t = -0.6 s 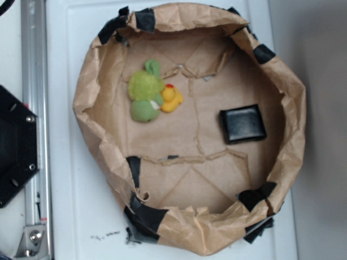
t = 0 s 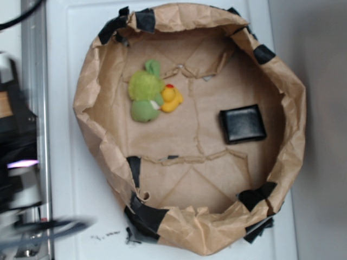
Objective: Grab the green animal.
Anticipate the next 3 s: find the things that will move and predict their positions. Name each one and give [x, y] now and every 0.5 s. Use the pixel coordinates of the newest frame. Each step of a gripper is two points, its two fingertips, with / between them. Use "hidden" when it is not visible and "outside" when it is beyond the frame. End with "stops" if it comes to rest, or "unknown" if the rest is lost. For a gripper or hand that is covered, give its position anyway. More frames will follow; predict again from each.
green plush animal: [146, 93] [146, 93] [146, 93] [144, 93] [138, 93] [134, 90] [133, 91]
yellow rubber duck: [171, 99] hidden hidden hidden [172, 97] [178, 90] hidden
black robot gripper: outside outside [169, 110]/[140, 77] [166, 109]/[134, 76] [154, 113]/[128, 79] [152, 105]/[136, 80] [153, 109]/[135, 79]

